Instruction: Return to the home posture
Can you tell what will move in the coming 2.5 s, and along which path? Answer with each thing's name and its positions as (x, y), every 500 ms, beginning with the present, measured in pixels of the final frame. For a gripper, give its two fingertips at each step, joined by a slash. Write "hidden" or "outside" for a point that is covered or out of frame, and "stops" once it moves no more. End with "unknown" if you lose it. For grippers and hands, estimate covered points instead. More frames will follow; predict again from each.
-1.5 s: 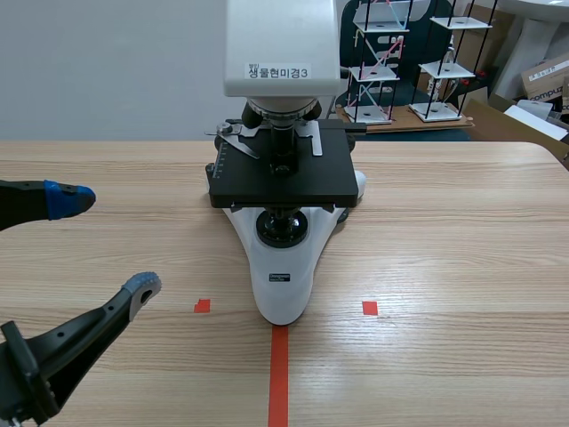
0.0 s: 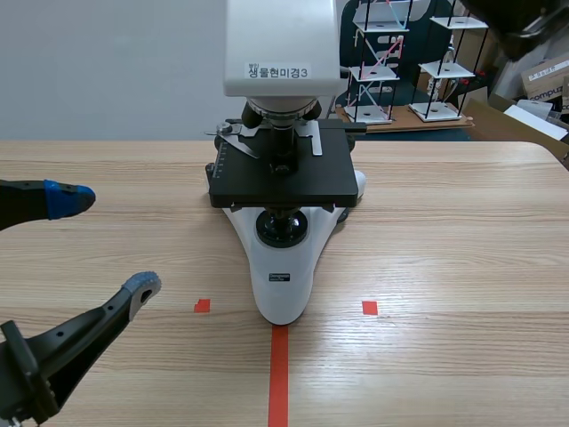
right gripper: outside outside (507, 165)/(430, 231) (509, 160)/(430, 224) (509, 154)/(430, 218) (509, 154)/(430, 218)

